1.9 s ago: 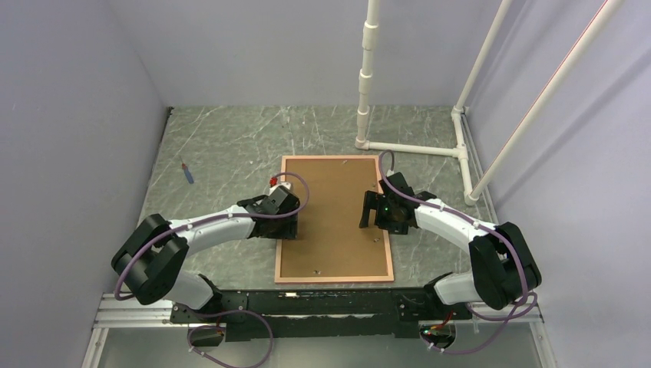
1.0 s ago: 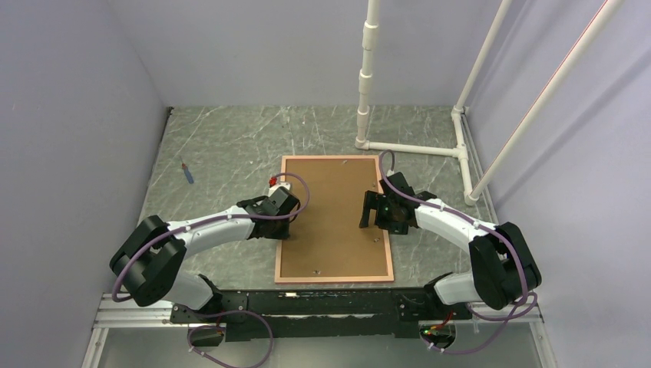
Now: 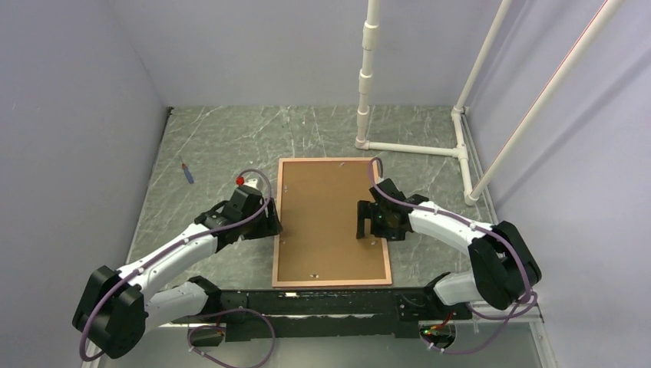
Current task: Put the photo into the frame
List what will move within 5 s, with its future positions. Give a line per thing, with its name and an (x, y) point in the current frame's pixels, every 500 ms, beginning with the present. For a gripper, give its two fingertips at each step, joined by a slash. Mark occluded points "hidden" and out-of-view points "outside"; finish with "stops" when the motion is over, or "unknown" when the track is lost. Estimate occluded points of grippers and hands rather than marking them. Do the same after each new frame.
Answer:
robot's left gripper: (262, 232)/(281, 228) (261, 236)/(281, 233) (261, 238)/(281, 234) (262, 238)/(281, 235) (261, 239)/(281, 236) (257, 226)/(279, 223) (255, 205)/(276, 198) (256, 197)/(277, 190) (254, 199)/(276, 193) (254, 201)/(277, 196) (263, 190)/(286, 187)
robot's right gripper: (358, 236)/(385, 239) (360, 241)/(386, 242) (368, 242)/(384, 244) (374, 245)/(384, 246) (381, 247)/(382, 247) (362, 229)/(386, 233) (362, 197)/(388, 204) (365, 188)/(382, 191) (376, 188)/(376, 188) (374, 191)/(381, 192) (361, 195)/(386, 200)

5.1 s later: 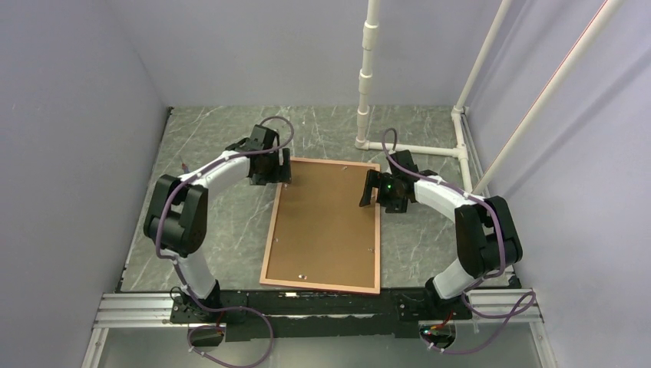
robot's left gripper: (267, 184)/(290, 182) (273, 184)/(290, 184) (282, 184)/(282, 184) (270, 189)/(293, 186) (264, 228)/(285, 223) (271, 224)/(289, 221) (284, 202)/(303, 202) (278, 195)/(306, 196) (253, 241)/(280, 238) (250, 262)/(276, 254) (257, 252)/(282, 243)
robot's right gripper: (361, 204)/(385, 210) (360, 205)/(384, 211) (360, 205)/(384, 212) (362, 206)/(387, 213) (361, 230)/(387, 235) (350, 242)/(377, 244) (338, 271)/(367, 269) (321, 276)/(349, 272) (326, 220)/(353, 220) (369, 187)/(395, 194) (372, 204)/(397, 210)

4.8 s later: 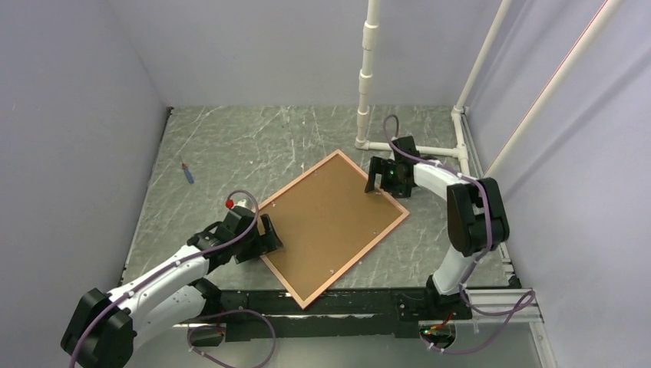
pink picture frame with brown backing: (327, 224) (329, 228) (329, 229) (329, 228) (326, 223) (323, 221) (322, 221) (321, 221) (321, 221) (316, 221) (313, 221)
robot's left gripper: (257, 254)/(281, 245) (257, 242)/(284, 236) (260, 223)/(287, 220) (254, 229)/(281, 226) (257, 222)/(284, 219) (246, 214)/(272, 209) (249, 206)/(271, 202) (255, 201)/(257, 201) (249, 205)/(259, 204) (240, 202)/(266, 197) (240, 219)/(265, 213)
robot's right gripper: (365, 191)/(390, 196) (380, 230)/(405, 238) (381, 230)/(407, 239) (381, 227)/(406, 236) (372, 233)/(399, 239) (368, 233)/(394, 240) (367, 233)/(394, 240) (366, 232)/(393, 239) (367, 232)/(393, 239) (364, 234)/(391, 239) (362, 236)/(390, 237)

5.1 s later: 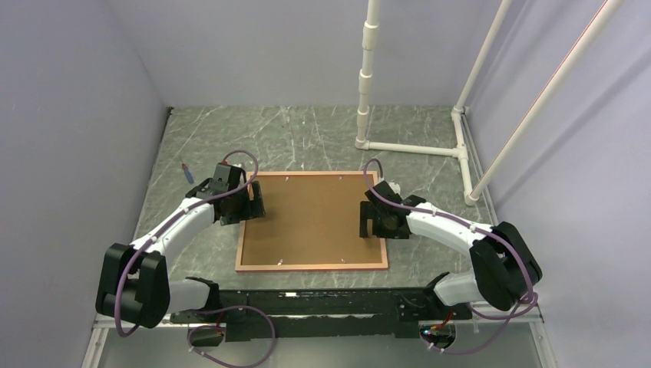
pink picture frame with brown backing: (312, 221) (312, 220) (311, 220) (311, 220) (307, 218) (303, 217) (302, 217) (300, 215) (298, 211) (297, 206) (295, 203)
robot's left gripper: (240, 220)/(265, 215) (243, 224)/(267, 218) (243, 225)/(267, 219) (245, 222)/(269, 216) (254, 219)/(278, 217) (279, 225)/(301, 233) (281, 233)/(304, 245) (284, 241)/(308, 260) (292, 248)/(315, 271) (290, 246)/(310, 270) (282, 236)/(299, 252)
robot's right gripper: (365, 234)/(393, 236) (373, 230)/(392, 232) (380, 231)/(381, 231) (371, 229)/(388, 231) (359, 230)/(384, 235) (349, 218)/(373, 223) (360, 242)/(381, 246) (363, 252)/(375, 253) (369, 250)/(370, 250) (370, 235)/(371, 235) (368, 234)/(369, 234)

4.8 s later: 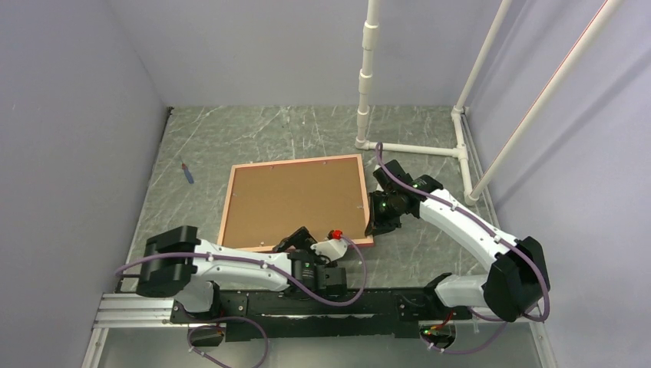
pink picture frame with brown backing: (296, 204) (294, 202) (287, 196) (277, 190) (272, 193) (272, 207) stops
robot's left gripper: (284, 240)/(304, 260) (286, 236)/(297, 247) (285, 236)/(289, 241) (278, 225)/(281, 229) (277, 221)/(281, 225) (285, 229)/(288, 235) (292, 225)/(295, 231) (284, 215)/(287, 221) stops
robot's right gripper: (369, 233)/(370, 233) (367, 232)/(368, 232) (363, 225)/(364, 225) (351, 205)/(368, 206) (352, 201)/(375, 200) (354, 196)/(378, 191) (355, 204)/(373, 185) (354, 207)/(371, 182) (352, 216)/(362, 182) (353, 212)/(360, 180) (347, 200)/(350, 185)

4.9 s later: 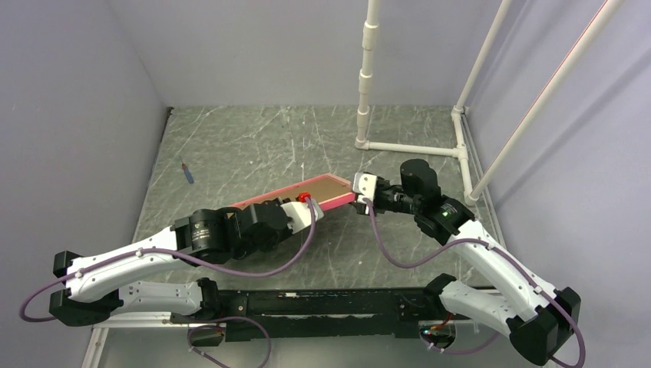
pink picture frame with brown backing: (273, 210) (275, 211) (282, 213) (282, 200) (282, 185) (288, 197) (295, 202) (301, 209) stops
robot's left gripper: (284, 216)/(288, 222) (280, 211)/(288, 224) (267, 187)/(293, 216) (258, 183)/(286, 211) (268, 193)/(297, 216) (284, 212)/(311, 224) (276, 225)/(301, 227) (254, 238)/(279, 231) (247, 249)/(270, 238) (247, 243)/(269, 230) (251, 233)/(272, 221)
robot's right gripper: (347, 202)/(350, 186) (348, 200)/(350, 187) (349, 208)/(350, 196) (337, 192)/(339, 183) (345, 178)/(349, 175) (355, 204)/(360, 204) (364, 215)/(369, 217) (371, 224)/(381, 229) (370, 227)/(395, 233) (349, 206)/(373, 208) (335, 201)/(355, 203)

